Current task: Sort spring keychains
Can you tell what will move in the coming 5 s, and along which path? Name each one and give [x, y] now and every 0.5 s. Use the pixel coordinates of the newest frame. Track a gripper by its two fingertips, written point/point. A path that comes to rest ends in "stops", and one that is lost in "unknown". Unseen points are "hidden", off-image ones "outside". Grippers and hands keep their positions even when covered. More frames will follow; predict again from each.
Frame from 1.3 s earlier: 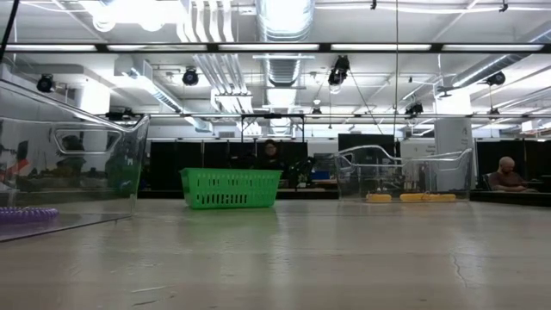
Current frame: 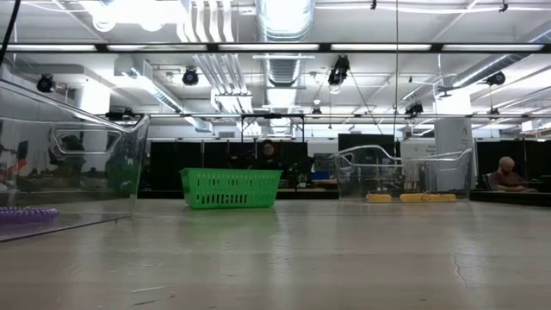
purple spring keychain: hidden hidden hidden [15, 21] [3, 126] [17, 214] stops
left gripper: outside outside outside [19, 17]/[31, 21] [0, 129]/[5, 134] [0, 96]/[34, 120] [93, 68]/[101, 70] outside outside outside outside

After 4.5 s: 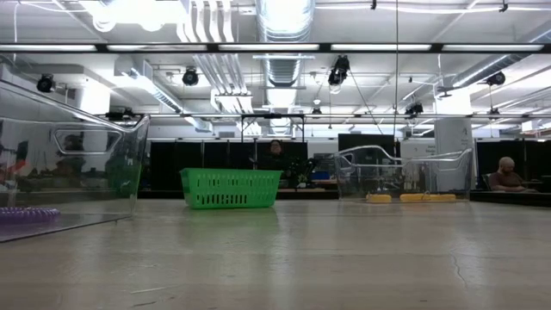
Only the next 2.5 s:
right gripper: outside outside outside outside [436, 55]/[435, 60] [432, 73]/[430, 79]

